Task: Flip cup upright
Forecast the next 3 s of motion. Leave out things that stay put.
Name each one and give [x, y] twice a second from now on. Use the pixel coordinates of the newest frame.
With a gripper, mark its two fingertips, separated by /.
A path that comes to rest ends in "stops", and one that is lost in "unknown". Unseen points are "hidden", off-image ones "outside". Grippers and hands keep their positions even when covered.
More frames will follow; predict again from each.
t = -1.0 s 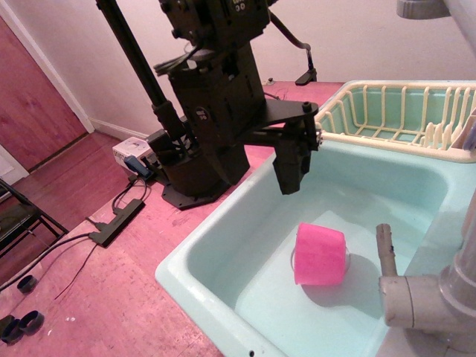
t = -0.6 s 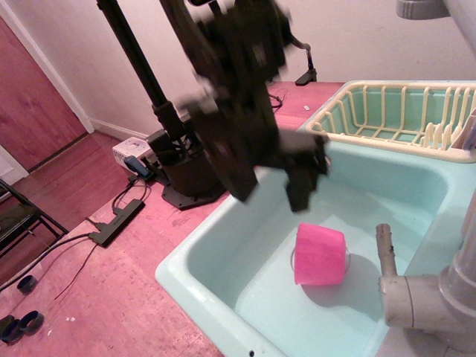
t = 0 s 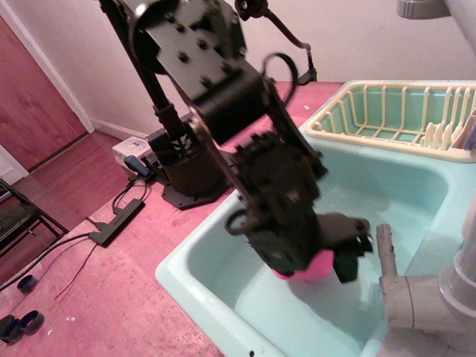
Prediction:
gray faucet lever: [386, 251] [386, 251] [389, 250] [393, 260] stops
black robot gripper: [290, 274]/[347, 281] [314, 275]/[369, 284] [332, 263]/[409, 266] [340, 261]/[427, 259] [337, 254]/[429, 254] stops

